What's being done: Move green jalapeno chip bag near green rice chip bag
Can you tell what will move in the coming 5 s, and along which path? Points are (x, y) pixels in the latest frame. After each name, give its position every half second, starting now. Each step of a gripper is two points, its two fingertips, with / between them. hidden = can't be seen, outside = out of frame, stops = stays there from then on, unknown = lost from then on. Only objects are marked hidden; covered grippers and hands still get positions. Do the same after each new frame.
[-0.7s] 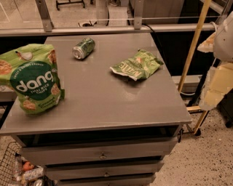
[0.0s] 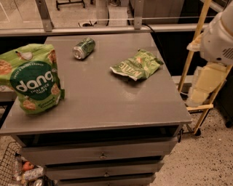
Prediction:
green Kettle jalapeno chip bag: (138, 66) (138, 66) (138, 66) (138, 66) (138, 66) (138, 66) (138, 66) (138, 64) (137, 63) (135, 63) (131, 64)
robot gripper with yellow fingers: (190, 105)/(187, 48) (170, 103)/(169, 50) (150, 101)/(150, 51) (149, 99)/(150, 49) (145, 96)/(147, 46) (135, 95)/(136, 48) (130, 89)/(132, 53) (130, 80)/(132, 60) (131, 75)/(133, 64) (130, 71)/(132, 65) (127, 66)/(129, 60)

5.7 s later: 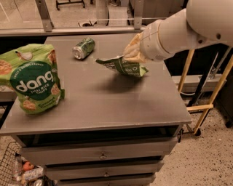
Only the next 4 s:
green Kettle jalapeno chip bag: (125, 66) (114, 70) (98, 74) (81, 84) (69, 94) (67, 94) (66, 94) (69, 100) (71, 101)
green Dang rice chip bag: (32, 78) (32, 78) (32, 78) (31, 77) (27, 77) stops
robot gripper with yellow fingers: (123, 58)/(124, 54) (112, 64)/(113, 59) (96, 67)/(96, 62) (80, 77)/(78, 71) (66, 89)/(64, 83) (66, 88)/(64, 83) (64, 89)/(63, 83) (75, 105)/(57, 63) (84, 115)/(57, 51)

